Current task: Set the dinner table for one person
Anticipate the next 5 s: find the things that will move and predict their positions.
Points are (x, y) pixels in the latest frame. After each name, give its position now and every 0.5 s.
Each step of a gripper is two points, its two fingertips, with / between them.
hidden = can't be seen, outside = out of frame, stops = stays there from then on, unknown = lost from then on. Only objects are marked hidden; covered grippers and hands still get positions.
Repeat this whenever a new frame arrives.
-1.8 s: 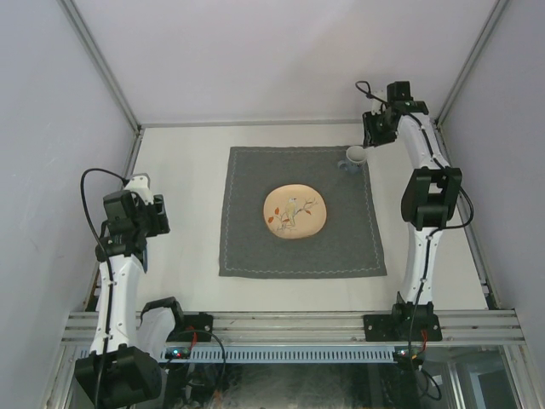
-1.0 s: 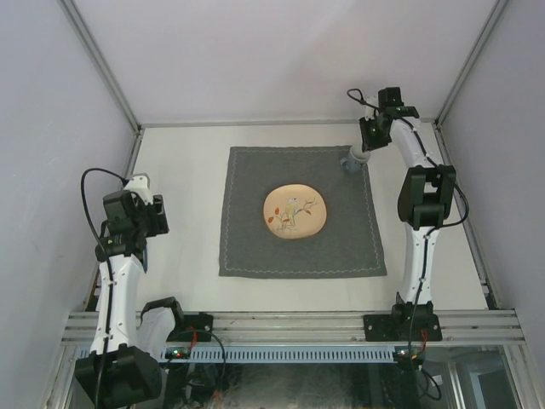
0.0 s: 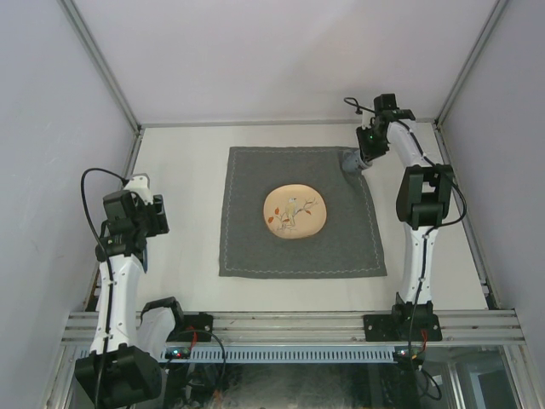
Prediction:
blue-grey mug: (355, 161) (346, 160) (346, 159) (348, 158) (348, 160) (347, 161) (358, 157) (385, 174) (392, 181) stops
robot's left gripper: (145, 221)/(165, 219) (145, 221)/(165, 218) (146, 221)/(166, 219) (147, 221)/(166, 219) (148, 221)/(167, 219) (148, 220)/(168, 218) (149, 220)/(168, 218) (150, 217)/(169, 216) (157, 222)/(175, 221) (181, 228)/(198, 227) (208, 237)/(218, 237)
robot's right gripper: (361, 161)/(365, 160) (340, 159)/(345, 158) (347, 149)/(352, 147) (356, 145)/(365, 142) (360, 153)/(369, 151) (357, 157)/(359, 156) (363, 156)/(364, 156) (409, 172)/(410, 172) (403, 174)/(408, 174) (405, 173)/(413, 173) (432, 154)/(449, 154)

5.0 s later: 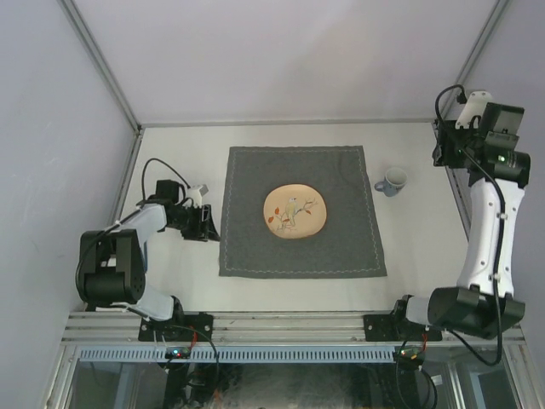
robot's left gripper: (209, 239)/(219, 239) (221, 244)/(227, 244) (225, 242)/(225, 242) (222, 241)/(222, 241) (220, 241)/(220, 241) (214, 240)/(225, 241) (195, 193)/(210, 196) (163, 193)/(180, 193) (153, 200)/(170, 199) stops
robot's right gripper: (434, 154)/(451, 153) (432, 167)/(450, 167) (433, 172)/(452, 172) (427, 171)/(445, 171) (426, 171)/(444, 171) (420, 171)/(438, 171) (360, 163)/(375, 159) (316, 189)/(326, 187) (314, 210)/(322, 208) (321, 209)/(329, 207) (323, 211)/(331, 209)

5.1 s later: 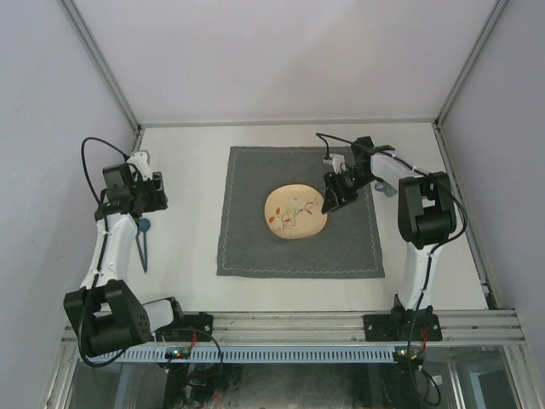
grey cloth placemat: (299, 212) (298, 214) (299, 215) (304, 216) (309, 218) (309, 218) (309, 218) (308, 217) (307, 217) stops
beige plate with bird pattern: (295, 211) (294, 213) (293, 215) (298, 214) (303, 214) (304, 209) (305, 203) (305, 198) (303, 198) (302, 200) (300, 202)
robot's right gripper: (322, 212)/(330, 210) (319, 216)/(326, 214) (320, 213)/(320, 212) (321, 214)/(321, 214) (330, 204)/(330, 204) (320, 195)/(320, 195) (323, 188)/(323, 188) (331, 188)/(331, 189) (331, 204)/(331, 204) (328, 202)/(329, 203) (322, 204)/(329, 206)

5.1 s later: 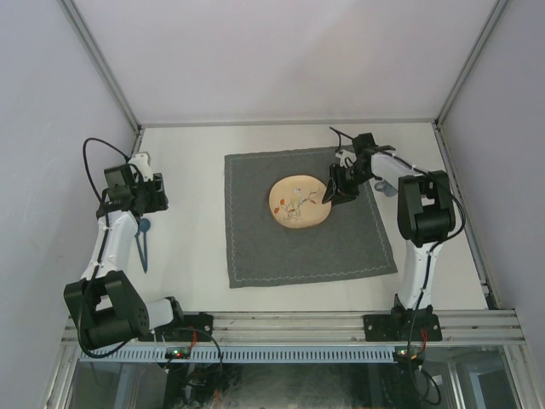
robot's left gripper: (149, 202)/(167, 200) (149, 202)/(167, 200) (151, 202)/(168, 200) (149, 201)/(167, 199) (117, 211)/(135, 204) (104, 218)/(122, 210) (95, 224)/(114, 214) stops
robot's right gripper: (323, 202)/(330, 204) (314, 178)/(321, 176) (296, 217)/(302, 213) (282, 229)/(287, 224) (254, 262)/(256, 254) (237, 289)/(239, 272) (232, 286)/(235, 268) (231, 280)/(234, 264) (227, 269)/(228, 269) (216, 251)/(216, 251) (229, 265)/(234, 250)

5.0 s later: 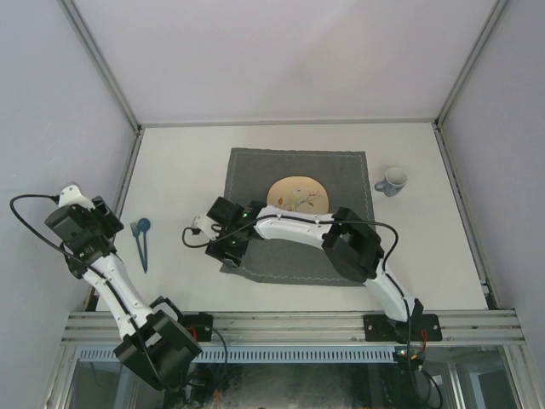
robot's left gripper: (95, 227)/(113, 216) (95, 224)/(114, 214) (106, 222)/(126, 215) (107, 224)/(127, 217) (107, 225)/(127, 218) stops
robot's right gripper: (230, 265)/(235, 249) (258, 170)/(271, 155) (331, 154)/(347, 147) (351, 146)/(366, 143) (351, 154)/(365, 151) (351, 158)/(366, 155) (351, 163)/(363, 160) (351, 166)/(361, 164) (356, 164)/(356, 164) (356, 161)/(356, 161) (356, 157)/(356, 157)

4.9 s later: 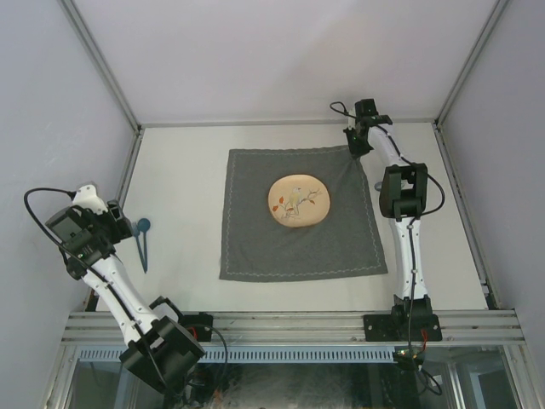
blue-grey mug: (393, 181) (393, 181) (393, 181) (393, 181) (393, 181) (393, 181) (393, 181) (393, 181) (392, 180) (389, 176) (376, 166)
robot's left gripper: (107, 228)/(128, 221) (108, 228)/(128, 221) (109, 227)/(130, 221) (113, 232)/(134, 227) (114, 233)/(135, 228) (114, 234)/(135, 229) (117, 238)/(138, 233) stops
robot's right gripper: (356, 157)/(356, 157) (352, 166)/(366, 162) (367, 155)/(384, 149) (391, 188)/(405, 184) (393, 190)/(405, 186) (394, 183)/(404, 180) (408, 155)/(420, 153) (407, 170)/(420, 169) (401, 177)/(414, 176) (396, 188)/(399, 187) (383, 150)/(387, 150)

